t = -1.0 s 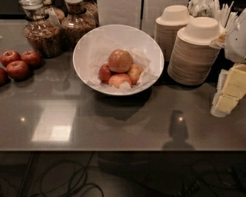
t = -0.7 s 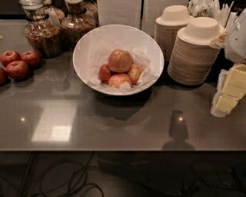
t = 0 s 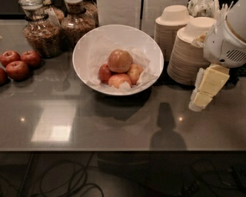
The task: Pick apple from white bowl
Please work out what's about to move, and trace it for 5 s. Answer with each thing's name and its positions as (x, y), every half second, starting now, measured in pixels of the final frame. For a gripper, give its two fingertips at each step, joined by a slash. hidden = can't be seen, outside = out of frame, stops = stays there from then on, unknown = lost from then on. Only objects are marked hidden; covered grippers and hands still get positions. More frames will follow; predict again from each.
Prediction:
robot gripper: (194, 108)/(193, 44) (177, 97)/(180, 37) (164, 94)/(170, 36) (145, 88)/(155, 35) (128, 81)/(140, 35) (120, 85)/(133, 37) (116, 87)/(130, 40) (114, 85)/(128, 42) (113, 83)/(126, 43) (112, 79)/(123, 46) (111, 74)/(119, 50)

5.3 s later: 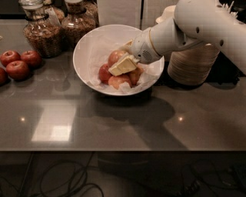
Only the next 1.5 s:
large red-yellow apple: (120, 61) (118, 59) (113, 54) (116, 44)
robot gripper: (111, 72)/(116, 52) (110, 70)/(115, 50) (105, 66)/(111, 43) (110, 56)/(115, 31)

